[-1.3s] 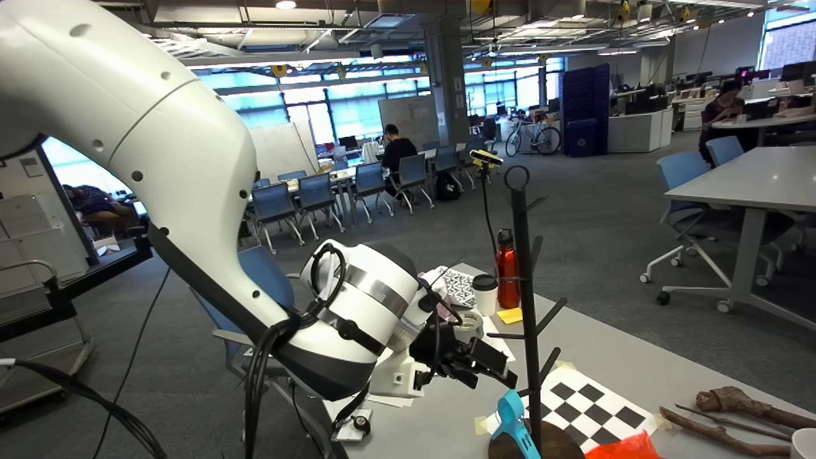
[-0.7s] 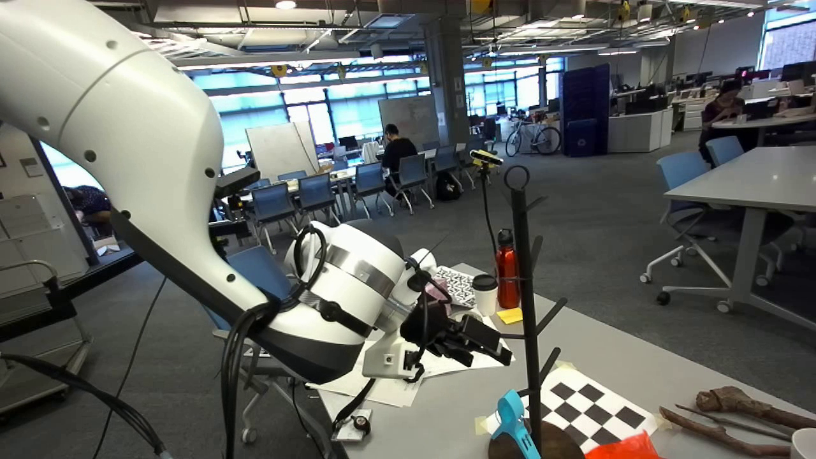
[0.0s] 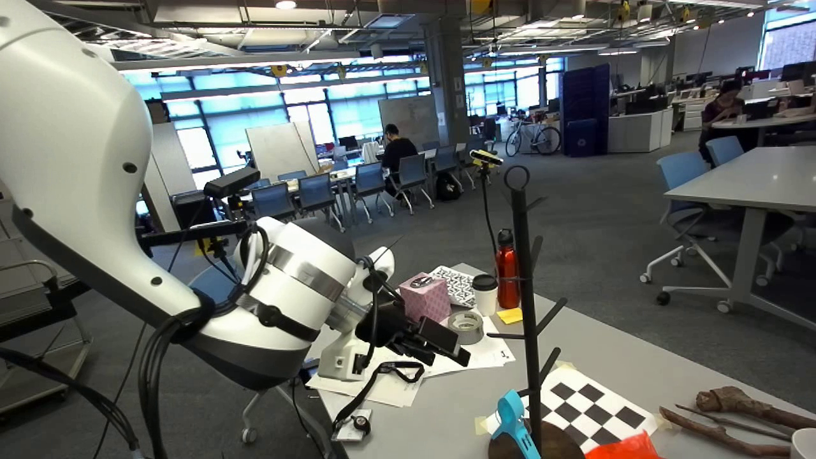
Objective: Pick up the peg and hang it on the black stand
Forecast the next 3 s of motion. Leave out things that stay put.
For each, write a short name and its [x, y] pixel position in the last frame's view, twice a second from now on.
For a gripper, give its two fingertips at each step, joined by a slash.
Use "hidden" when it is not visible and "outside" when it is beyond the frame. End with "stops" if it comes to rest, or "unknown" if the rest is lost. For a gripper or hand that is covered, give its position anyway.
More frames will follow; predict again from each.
gripper: [464, 359]/[432, 360] [446, 329]/[418, 331] [448, 300]/[424, 305] [457, 303]/[434, 308] stops

